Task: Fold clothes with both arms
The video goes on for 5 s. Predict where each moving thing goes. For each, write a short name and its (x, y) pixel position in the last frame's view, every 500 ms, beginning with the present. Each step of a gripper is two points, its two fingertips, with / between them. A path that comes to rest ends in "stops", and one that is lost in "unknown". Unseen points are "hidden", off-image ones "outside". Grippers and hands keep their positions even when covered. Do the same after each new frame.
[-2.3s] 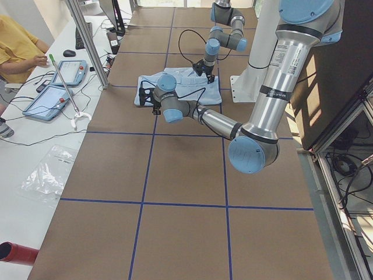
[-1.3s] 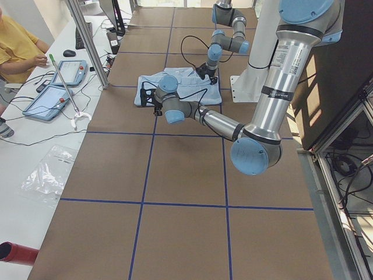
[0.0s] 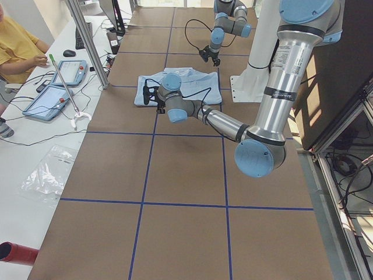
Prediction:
robot's left gripper: (158, 111)/(157, 102) (160, 111)/(160, 102) (164, 114)/(164, 104) (164, 114)/(164, 104) (165, 114)/(164, 104) (165, 113)/(164, 104) (165, 113)/(164, 104) (165, 113)/(164, 104) (165, 113)/(164, 104) (165, 111)/(165, 102) (166, 109)/(165, 100)
robot's right gripper: (214, 65)/(208, 56) (209, 68)/(203, 59) (203, 77)/(196, 67) (199, 78)/(193, 69) (196, 76)/(191, 67) (197, 77)/(191, 68) (200, 79)/(194, 70) (200, 78)/(194, 69) (195, 72)/(189, 63) (197, 61)/(190, 52) (199, 64)/(196, 54)

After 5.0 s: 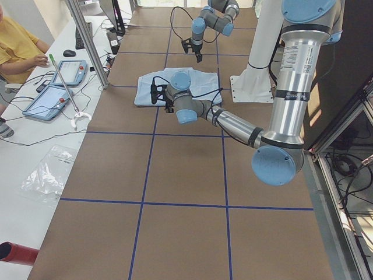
robot's left gripper: (166, 109)/(165, 100) (166, 110)/(165, 100) (166, 110)/(165, 100) (165, 109)/(164, 100) (165, 109)/(164, 99) (165, 109)/(164, 99) (170, 105)/(167, 95) (190, 103)/(186, 95) (213, 105)/(208, 99) (222, 105)/(216, 99) (223, 104)/(217, 99)
robot's right gripper: (199, 63)/(195, 53) (205, 74)/(209, 66) (206, 76)/(215, 72) (209, 77)/(218, 74) (211, 77)/(219, 74) (214, 77)/(216, 76) stops

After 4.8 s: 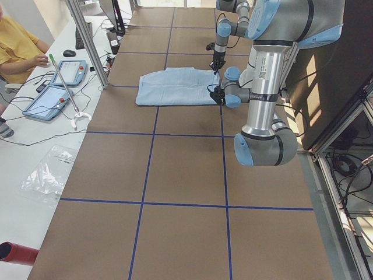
light blue shirt: (179, 88) (176, 88) (173, 87) (169, 87) (165, 87) (161, 87) (158, 87) stops
robot's left gripper: (223, 105)/(217, 99) (221, 103)/(218, 101) (218, 93)/(218, 93) (194, 80)/(194, 80) (165, 82)/(165, 82) (145, 88)/(145, 88) (136, 94)/(136, 94) (133, 101)/(130, 95) (131, 107)/(129, 99) (136, 120)/(138, 113) (126, 139)/(131, 131)
robot's right gripper: (215, 74)/(215, 74) (215, 74)/(215, 74) (213, 72)/(213, 72) (197, 63)/(197, 63) (176, 60)/(176, 60) (154, 66)/(155, 66) (147, 70)/(147, 69) (140, 70)/(146, 68) (137, 64)/(147, 60) (146, 53)/(152, 48) (152, 41)/(155, 35)

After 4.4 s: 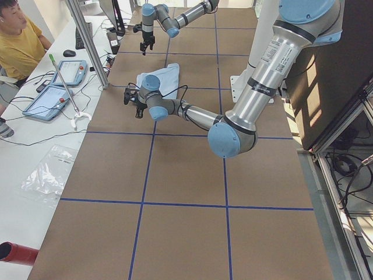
robot's left gripper: (137, 117)/(138, 110) (128, 134)/(133, 127) (119, 160)/(125, 151) (118, 179)/(130, 162) (131, 196)/(143, 178) (139, 202)/(149, 183) (138, 197)/(147, 178) (142, 195)/(151, 176) (141, 191)/(150, 172) (140, 187)/(150, 169) (142, 187)/(151, 169)
robot's right gripper: (145, 55)/(151, 50) (151, 44)/(154, 38) (158, 26)/(159, 21) (170, 15)/(170, 10) (177, 7)/(177, 2) (178, 7)/(178, 1) (181, 8)/(180, 3) stops

